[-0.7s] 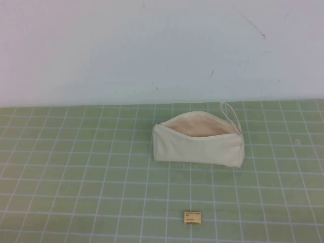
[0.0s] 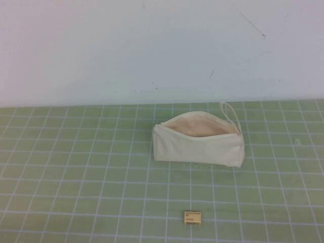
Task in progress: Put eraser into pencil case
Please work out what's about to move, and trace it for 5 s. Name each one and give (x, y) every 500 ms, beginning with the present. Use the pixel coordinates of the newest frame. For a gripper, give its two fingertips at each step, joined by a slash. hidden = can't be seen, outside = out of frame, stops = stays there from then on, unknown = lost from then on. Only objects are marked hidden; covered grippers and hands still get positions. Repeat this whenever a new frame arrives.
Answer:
robot's right gripper: outside outside outside outside outside (289, 159)/(289, 159) (239, 218)/(239, 218) (208, 236)/(208, 210) (188, 222)/(188, 198) (190, 215)/(191, 201) (181, 170)/(185, 160)

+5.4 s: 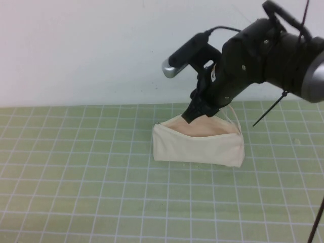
robot's right gripper: (196, 99)/(203, 92) (193, 112)/(205, 102) (226, 76)/(226, 76) (306, 145)/(306, 145) outside outside outside stops

